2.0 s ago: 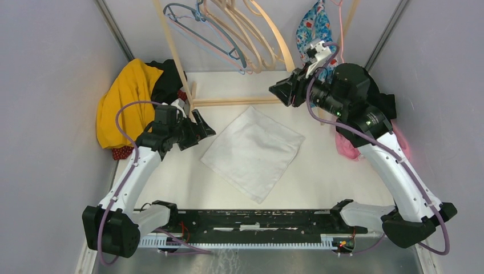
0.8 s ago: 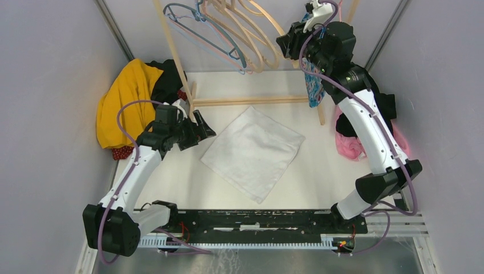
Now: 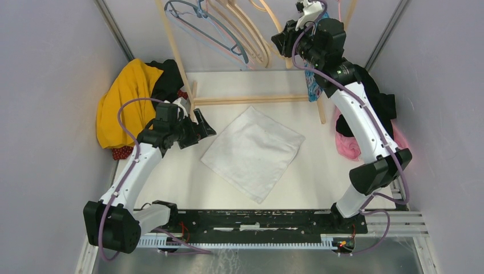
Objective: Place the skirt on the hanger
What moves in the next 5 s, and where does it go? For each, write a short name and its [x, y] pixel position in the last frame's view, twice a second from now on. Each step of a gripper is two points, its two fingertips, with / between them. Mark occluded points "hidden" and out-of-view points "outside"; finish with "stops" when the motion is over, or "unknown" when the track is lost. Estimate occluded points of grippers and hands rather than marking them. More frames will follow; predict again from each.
white skirt: [253, 153] [253, 153] [253, 153] [253, 153] [253, 153] [253, 153] [253, 153] [253, 153] [248, 156] [243, 159] [237, 162]
wooden hanger with straight crossbar: [268, 21] [275, 23] [278, 47] [283, 76] [291, 117] [305, 125] [310, 127] [310, 130] [302, 133] [294, 135] [286, 138]
robot's left gripper: [198, 141]/[215, 133] [199, 141]/[215, 133] [200, 141]/[216, 133] [200, 141]/[216, 133] [219, 149]/[236, 146] [264, 151]/[283, 153] [284, 148]/[304, 150] [279, 149]/[298, 153] [275, 155]/[282, 156] [265, 163]/[272, 164] [269, 159]/[276, 161]
robot's right gripper: [275, 36]/[280, 34] [280, 29]/[285, 27] [289, 40]/[294, 38] [299, 91]/[304, 89] [304, 131]/[309, 130] [315, 140]/[320, 140] [315, 146]/[320, 147] [315, 152]/[319, 153] [312, 154]/[316, 155] [305, 156]/[309, 157] [291, 161]/[295, 161]

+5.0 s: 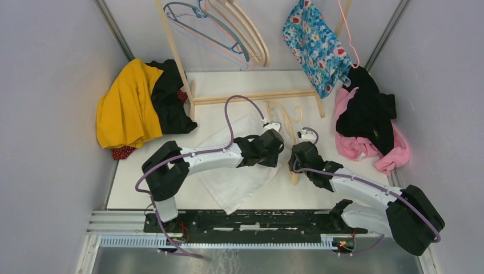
white skirt: [237, 163] [236, 163] [236, 162] [233, 161] [229, 159] stops
wooden hanger with straight crossbar: [285, 138] [282, 139] [284, 142] [277, 139] [271, 143] [269, 144] stops
robot's left gripper: [269, 160]/[276, 161] [254, 159]/[263, 160] [231, 135]/[246, 132] [220, 131]/[234, 127] [226, 129]/[232, 127] [230, 130]/[235, 128] [225, 131]/[238, 128] [224, 145]/[238, 143] [232, 131]/[248, 131] [235, 136]/[250, 140] [237, 136]/[250, 140]
robot's right gripper: [290, 162]/[294, 162] [289, 167]/[293, 167] [291, 169]/[295, 169] [284, 167]/[288, 166] [280, 171]/[284, 170] stops

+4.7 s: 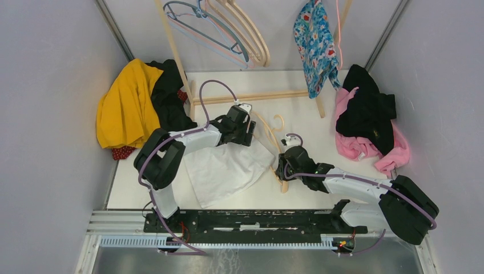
wooden hanger with straight crossbar: [268, 145] [268, 145] [268, 145] [270, 141] [285, 116] [296, 66] [292, 38] [292, 24] stops
robot's left gripper: [236, 137]/[250, 141] [239, 138]/[248, 141] [245, 140]/[246, 140] [248, 139]/[248, 139] [244, 138]/[248, 140] [240, 131]/[258, 136] stops
robot's right gripper: [277, 172]/[281, 171] [277, 172]/[280, 172] [277, 172]/[280, 171] [281, 171]/[285, 171] [294, 152]/[299, 151] [304, 103]/[309, 102] [298, 73]/[303, 72] [293, 51]/[298, 50] [296, 40]/[300, 40] [290, 40]/[294, 40] [292, 51]/[304, 50]

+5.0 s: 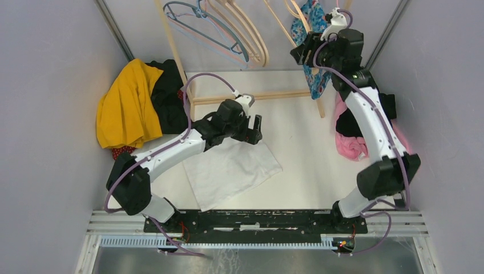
wooden hanger with straight crossbar: [293, 21] [290, 29] [289, 29] [290, 28] [294, 27] [298, 25] [303, 25] stops
rounded beige hanger: [244, 30] [244, 30] [240, 31] [240, 30] [242, 29] [243, 28] [244, 27] [249, 27] [253, 24] [259, 30] [275, 60]
robot's left gripper: [243, 131]/[261, 137] [239, 132]/[257, 138] [237, 133]/[256, 139] [237, 133]/[256, 139] [235, 132]/[254, 138] [234, 134]/[253, 140] stops
robot's right gripper: [293, 51]/[305, 50] [299, 52]/[309, 49] [266, 52]/[275, 48] [251, 41]/[262, 36] [244, 47]/[255, 43] [252, 42]/[252, 42] [255, 40]/[255, 40] [261, 40]/[262, 40] [265, 34]/[266, 34] [268, 34]/[269, 34] [295, 81]/[296, 81]

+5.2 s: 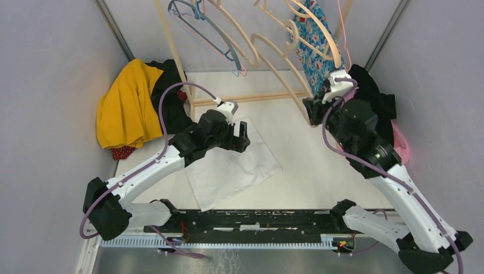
white skirt: [230, 164] [230, 164] [230, 164] [229, 164] [228, 163] [229, 164] [234, 167] [238, 170] stops
rounded beige hanger: [285, 73] [292, 119] [292, 130] [293, 136] [292, 136] [287, 136] [280, 137] [276, 139] stops
robot's left gripper: [230, 136]/[249, 142] [233, 146]/[252, 150] [254, 162]/[273, 169] [264, 171]/[283, 180] [267, 173]/[274, 176] [268, 171]/[268, 171] [279, 170]/[279, 170] [284, 169]/[284, 169] [273, 165]/[284, 171] [260, 154]/[275, 161] [224, 139]/[239, 140]
robot's right gripper: [306, 98]/[306, 98] [309, 143]/[310, 143] [306, 161]/[307, 161] [304, 162]/[304, 162] [302, 162]/[303, 162] [300, 163]/[300, 163] [293, 161]/[293, 161] [288, 169]/[289, 169] stops

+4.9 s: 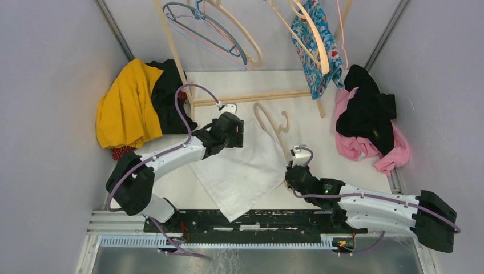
white skirt: [238, 168] [238, 168] [237, 167] [237, 166] [237, 165] [237, 163] [237, 161] [237, 158] [235, 157] [238, 157] [240, 160]
rounded beige hanger: [274, 142] [274, 142] [273, 143] [272, 143] [269, 142] [266, 143] [263, 145] [260, 146] [257, 148] [266, 143] [271, 144]
robot's left gripper: [226, 138]/[241, 139] [217, 136]/[231, 137] [221, 136]/[232, 138] [230, 136]/[230, 136] [235, 136]/[235, 136] [237, 129]/[237, 129] [238, 122]/[238, 122] [239, 118]/[239, 118] [237, 118]/[237, 118] [231, 124]/[231, 124] [228, 133]/[233, 134]
robot's right gripper: [288, 173]/[288, 172] [287, 173]/[287, 172] [287, 173]/[287, 173] [285, 173]/[286, 173] [283, 173]/[283, 173] [282, 173]/[282, 173] [279, 174]/[279, 173] [275, 175]/[276, 175] [273, 177]/[274, 177] [281, 173]/[282, 173] [288, 176]/[288, 176]

